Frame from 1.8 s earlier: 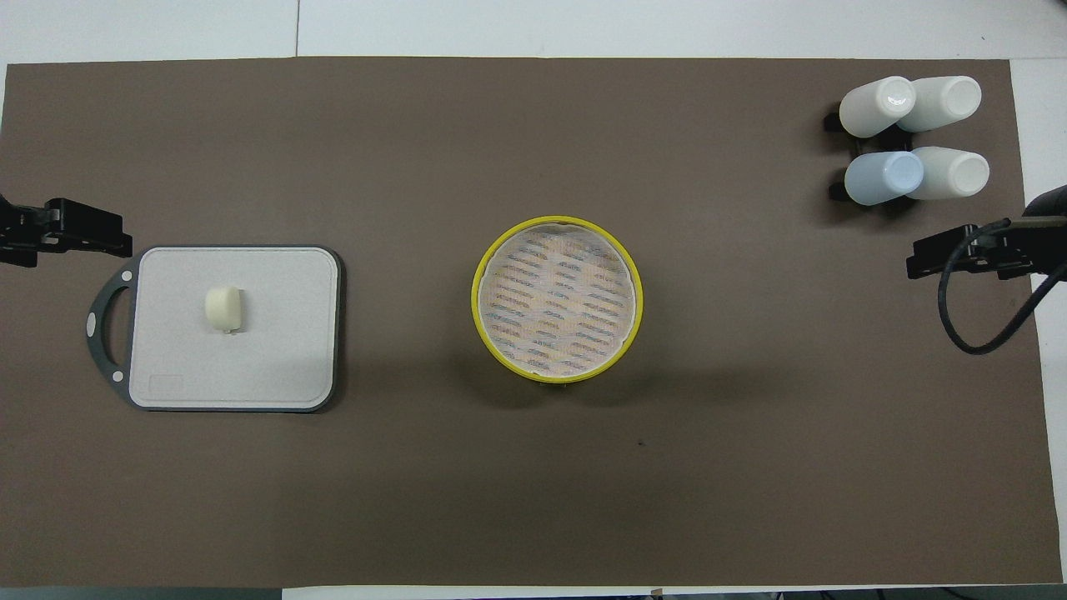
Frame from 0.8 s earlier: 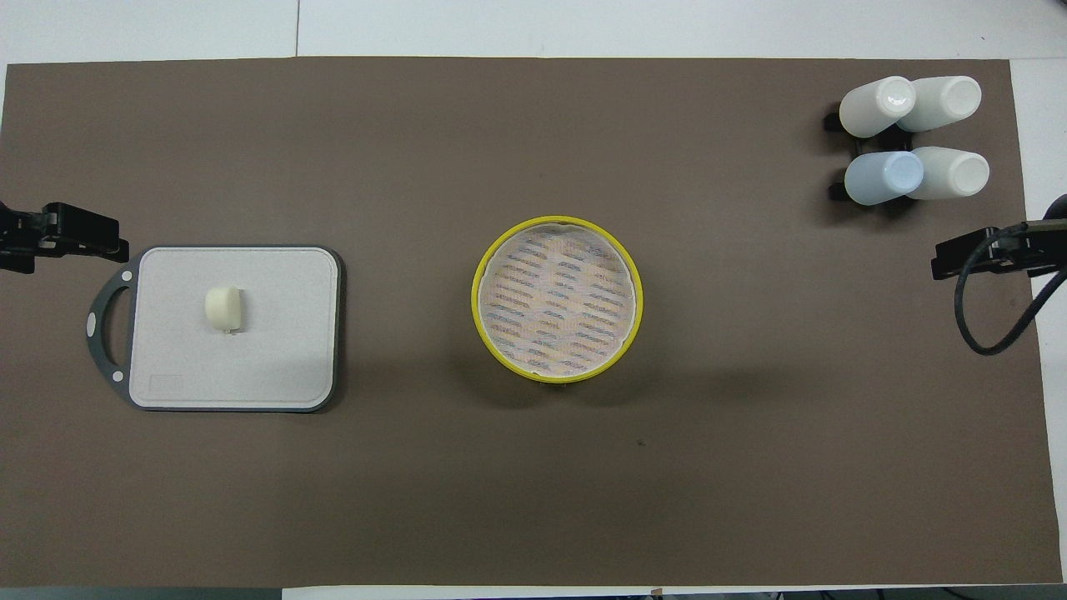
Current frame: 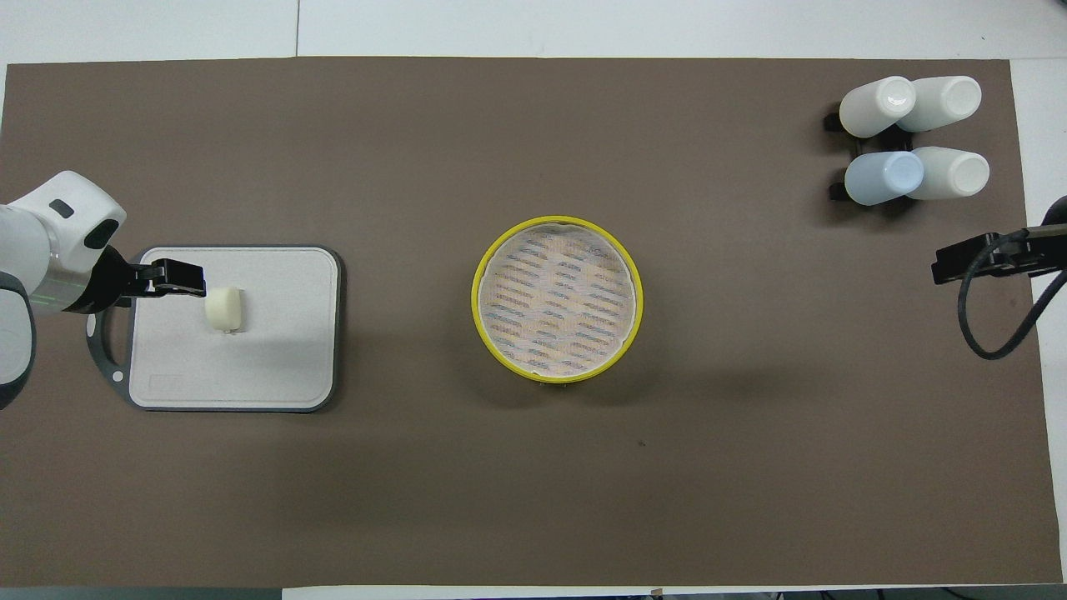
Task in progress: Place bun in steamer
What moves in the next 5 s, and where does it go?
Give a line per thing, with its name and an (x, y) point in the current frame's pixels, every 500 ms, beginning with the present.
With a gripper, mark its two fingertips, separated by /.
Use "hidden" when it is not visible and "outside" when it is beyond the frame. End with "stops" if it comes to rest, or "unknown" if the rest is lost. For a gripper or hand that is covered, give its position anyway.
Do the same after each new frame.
robot's left gripper: (196, 286)/(126, 296) (228, 300)/(166, 311) (245, 301)/(187, 310) (246, 299)/(188, 308) (246, 300)/(190, 309) (244, 301)/(195, 309) (238, 302)/(204, 308) (237, 302)/(205, 307) (231, 303)/(212, 306) (217, 290)/(198, 293) (236, 279)/(216, 284)
robot's right gripper: (1027, 265)/(939, 272) (1048, 273)/(960, 277) (1046, 273)/(958, 277) (1046, 273)/(958, 277) (1046, 273)/(958, 277) (1046, 273)/(958, 277) (1046, 273)/(958, 277) (1045, 278)/(957, 282) (1052, 281)/(963, 285) (1007, 278)/(919, 282) (800, 294)/(713, 290)

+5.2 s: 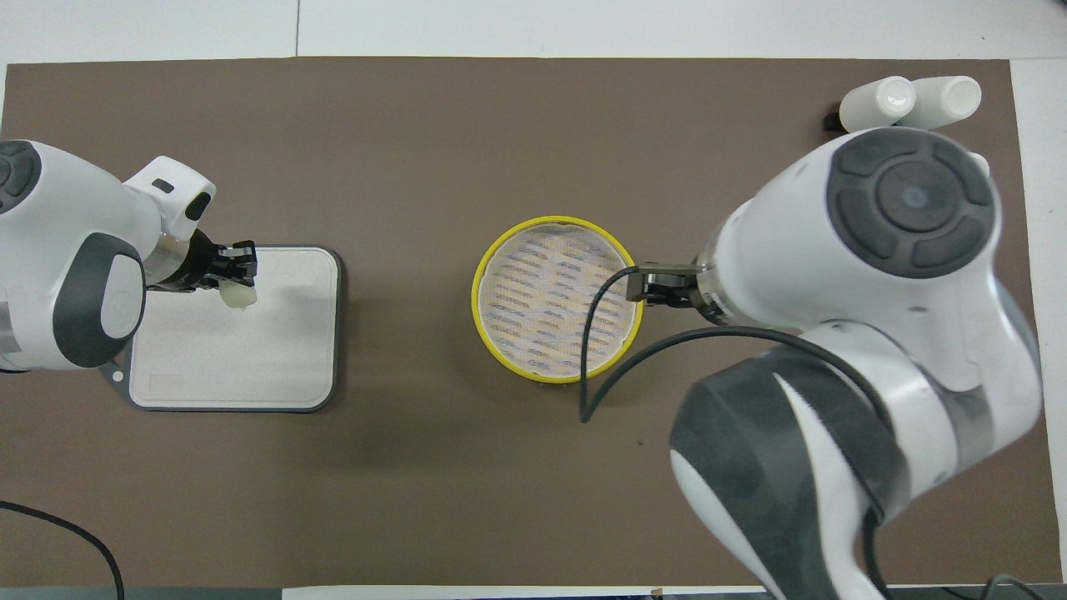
small white bun: (237, 288) (252, 284) (258, 283) (260, 283) (260, 283) (260, 283) (257, 279) (288, 271) (307, 265) hidden hidden
yellow-rimmed translucent steamer lid: (557, 298) (557, 298) (557, 298) (557, 298) (557, 298) (557, 298) (559, 300) (585, 289) (657, 253) (778, 217) (899, 181)
robot's left gripper: (247, 277)/(228, 282) (263, 270)/(243, 276) (270, 269)/(249, 275) (270, 270)/(249, 276) (270, 270)/(249, 276) (269, 270)/(249, 276) (267, 267)/(246, 273) (298, 257)/(276, 265) (333, 245)/(312, 254) (454, 247)/(433, 257) (550, 291)/(531, 299)
robot's right gripper: (724, 303)/(641, 295) (592, 302)/(517, 292) (520, 311)/(450, 308) (511, 307)/(447, 305) (504, 301)/(446, 300) (495, 301)/(453, 300) (484, 301)/(473, 301) (495, 293)/(488, 293) (587, 235)/(579, 235) (786, 172)/(777, 174) (837, 185)/(829, 186)

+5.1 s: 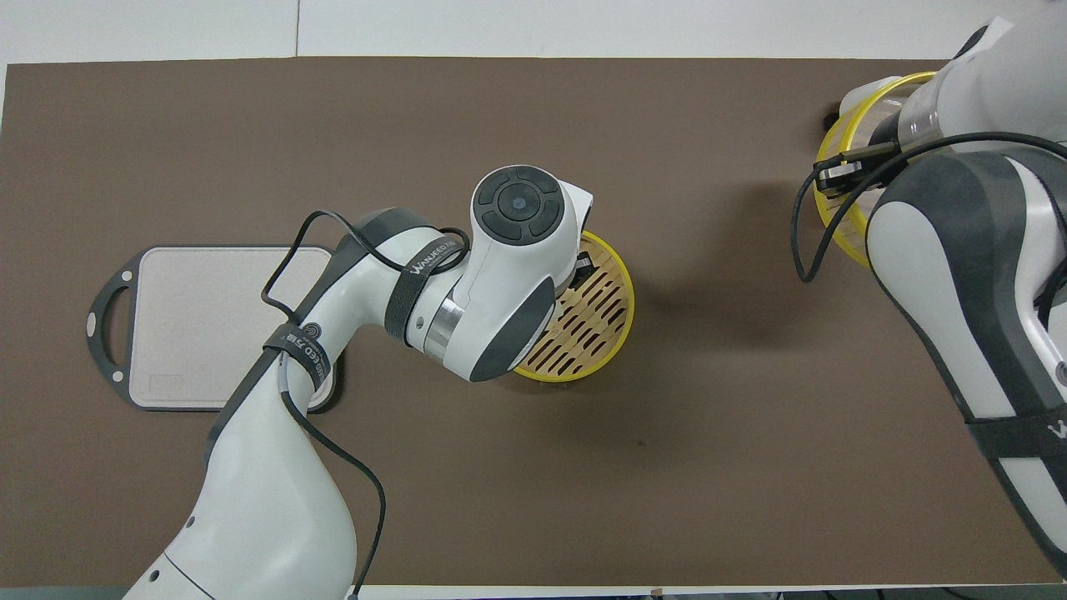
yellow-rimmed translucent steamer lid: (919, 175) (915, 186) (909, 192) (904, 192) (885, 191) (842, 207) hidden (584, 293) (565, 297) (556, 289) (558, 292)
robot's left gripper: (551, 288)/(532, 296) (551, 287)/(532, 295) (566, 302)/(545, 310) (578, 297)/(532, 315) (549, 248)/(494, 278) (406, 186)/(344, 230) (221, 211)/(143, 246) (157, 245)/(72, 274) (119, 256)/(27, 277) (84, 261)/outside (57, 266)/outside
robot's right gripper: (836, 191)/(829, 193) (835, 200)/(828, 201) (828, 205)/(821, 206) (823, 203)/(815, 204) (806, 204)/(799, 206) (693, 236)/(685, 236) (562, 256)/(555, 255) (493, 277)/(487, 275) (483, 268)/(476, 266) stops

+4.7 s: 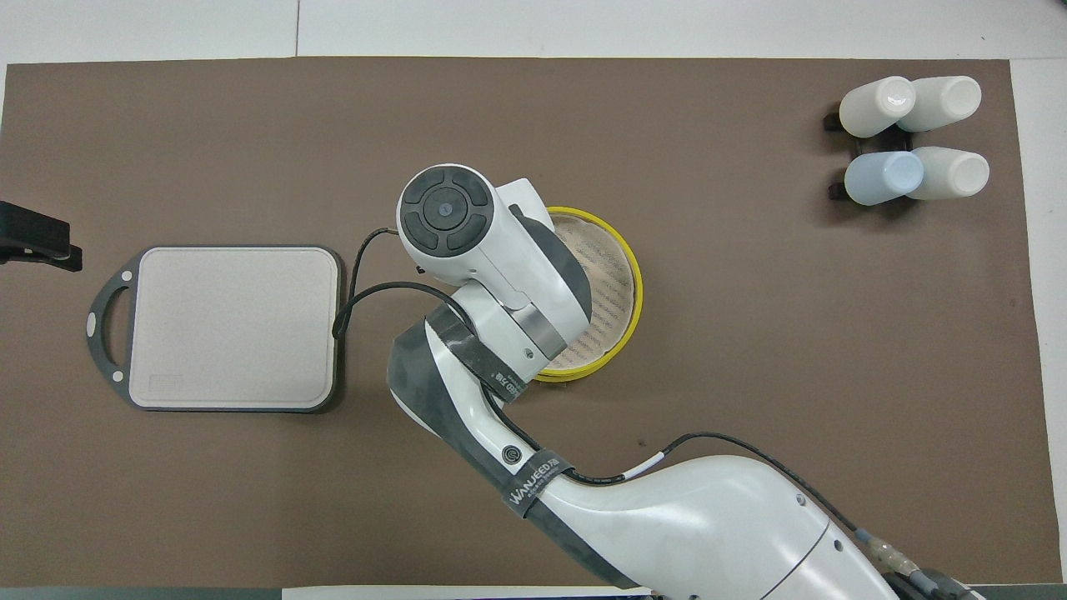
robot's left gripper: (70, 259)/outside (59, 271)/outside (58, 283)/outside (59, 283)/outside (54, 283)/outside (61, 281)/outside (61, 274)/outside stops
robot's right gripper: (481, 268)/(475, 266) (482, 268)/(476, 266) (480, 271)/(474, 270) (478, 279)/(472, 277) (480, 281)/(473, 279) (503, 279)/(450, 266) (641, 203)/(562, 203) (905, 182)/(812, 197) (1001, 253)/(908, 257) (1048, 249)/(956, 248) (1058, 241)/(966, 240)

